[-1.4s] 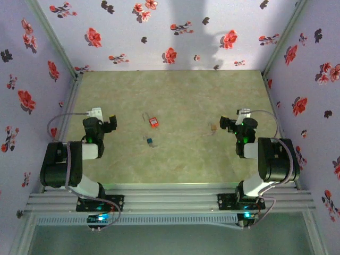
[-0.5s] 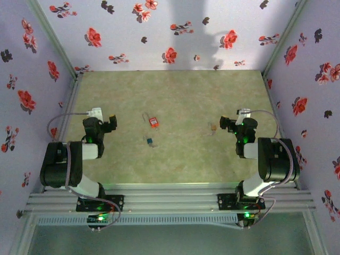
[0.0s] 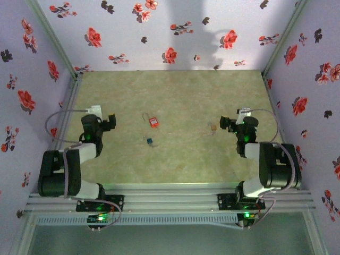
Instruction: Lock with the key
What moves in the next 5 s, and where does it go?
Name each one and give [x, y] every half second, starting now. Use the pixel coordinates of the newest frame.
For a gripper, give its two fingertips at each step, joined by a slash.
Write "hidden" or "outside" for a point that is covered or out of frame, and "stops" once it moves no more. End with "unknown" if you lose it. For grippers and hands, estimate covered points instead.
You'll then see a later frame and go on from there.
robot's left gripper: [92, 116]/[110, 114] [94, 105]/[107, 94] [110, 114]/[117, 101] [118, 111]/[132, 102] [116, 116]/[133, 108] [121, 118]/[138, 111] [123, 117]/[141, 111] stops
robot's right gripper: [225, 116]/[242, 118] [239, 95]/[253, 105] [232, 104]/[245, 115] [217, 121]/[233, 128] [213, 125]/[227, 129] [211, 128]/[222, 129] [211, 129]/[221, 131] [210, 130]/[220, 131] [209, 130]/[218, 131] [209, 129]/[217, 129] [209, 129]/[216, 129]

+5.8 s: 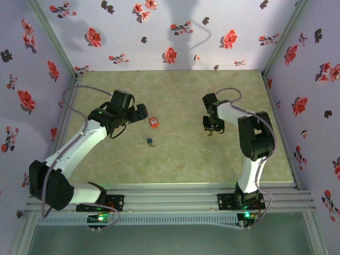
brass padlock: hidden hidden hidden hidden [190, 129] [183, 130] [180, 132] [180, 132] hidden hidden hidden
robot's left gripper: [124, 117]/[143, 111] [124, 118]/[143, 111] [126, 118]/[144, 112] [131, 119]/[149, 114] [141, 123]/[158, 116] [155, 126]/[170, 119] [168, 126]/[179, 118] [153, 121]/[166, 112] [127, 129]/[141, 119] [113, 130]/[127, 118] [110, 131]/[124, 120]
robot's right gripper: [210, 129]/[215, 129] [210, 129]/[214, 129] [205, 130]/[208, 130] [198, 132]/[201, 131] [191, 133]/[193, 132] [185, 133]/[188, 132] [183, 134]/[185, 133] [180, 133]/[186, 132] [162, 133]/[171, 132] [147, 143]/[156, 140] [145, 142]/[153, 140]

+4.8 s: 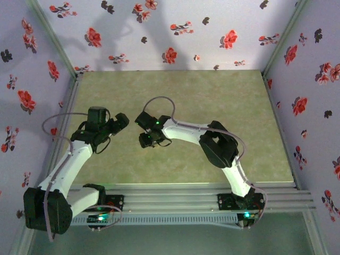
robot's left gripper: [110, 131]/[125, 120] [109, 131]/[123, 120] [109, 132]/[123, 121] [108, 132]/[123, 121] [110, 134]/[124, 123] [123, 138]/[135, 128] [138, 140]/[147, 130] [143, 142]/[149, 135] [145, 140]/[148, 136] [146, 139]/[148, 136] [147, 138]/[147, 137]
robot's right gripper: [145, 143]/[153, 140] [146, 143]/[153, 140] [147, 143]/[154, 140] [149, 142]/[153, 141] [151, 147]/[155, 146] [152, 150]/[155, 148] [152, 147]/[155, 146] stops

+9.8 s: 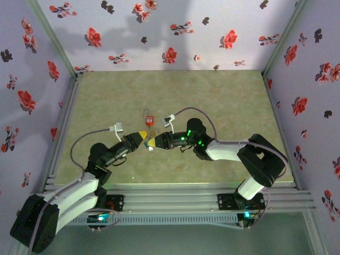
blue padlock with keys: [147, 145] [148, 144] [147, 143] [147, 142] [147, 140] [148, 141] [150, 145] [154, 144] [161, 139] [168, 133] [172, 130]
robot's left gripper: [147, 133]/[147, 133] [148, 133]/[148, 133] [148, 133]/[148, 133] [147, 132]/[147, 132] [147, 130]/[147, 130] [148, 131]/[148, 131] [150, 137]/[150, 137] [151, 135]/[151, 134] [162, 125]/[162, 124] [170, 125]/[170, 124] [172, 124]/[172, 123]
robot's right gripper: [149, 143]/[149, 143] [150, 142]/[150, 142] [150, 141]/[150, 141] [150, 139]/[150, 139] [150, 137]/[150, 137] [150, 137]/[150, 137] [153, 129]/[155, 130] [164, 130]/[172, 130] [176, 134]/[182, 138] [181, 132]/[184, 134] [180, 132]/[182, 135]

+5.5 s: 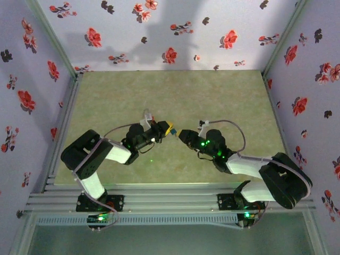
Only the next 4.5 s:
robot's right gripper: [178, 132]/[180, 134] [177, 132]/[179, 134] [176, 134]/[177, 135] [176, 134]/[177, 134] [176, 134]/[176, 134] [175, 133]/[175, 133] [175, 134]/[175, 134] [177, 136]/[177, 136] [180, 138]/[181, 138] [181, 139]/[183, 141]

